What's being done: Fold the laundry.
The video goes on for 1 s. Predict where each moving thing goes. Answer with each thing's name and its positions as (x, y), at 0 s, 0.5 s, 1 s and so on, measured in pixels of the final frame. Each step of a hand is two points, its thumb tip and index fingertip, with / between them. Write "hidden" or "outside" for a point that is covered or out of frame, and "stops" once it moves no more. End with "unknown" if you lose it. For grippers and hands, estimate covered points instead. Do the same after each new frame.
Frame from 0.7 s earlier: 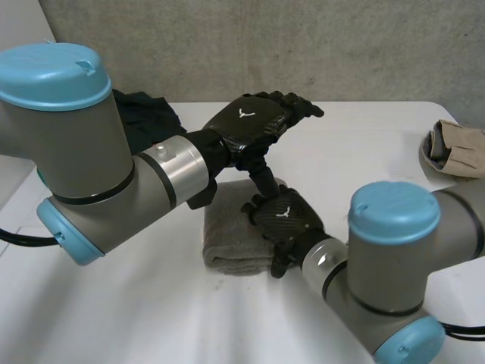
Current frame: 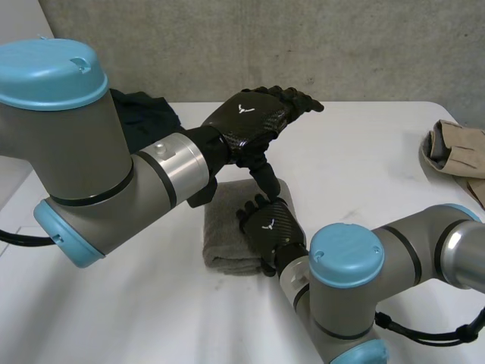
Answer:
gray folded towel: (249, 226) (250, 219) (297, 130)
left black robot hand: (274, 193)/(322, 108) (274, 187)/(318, 101) (268, 165)/(308, 71)
right black robot hand: (267, 271)/(242, 227) (265, 246)/(249, 215) (322, 127)/(310, 97)

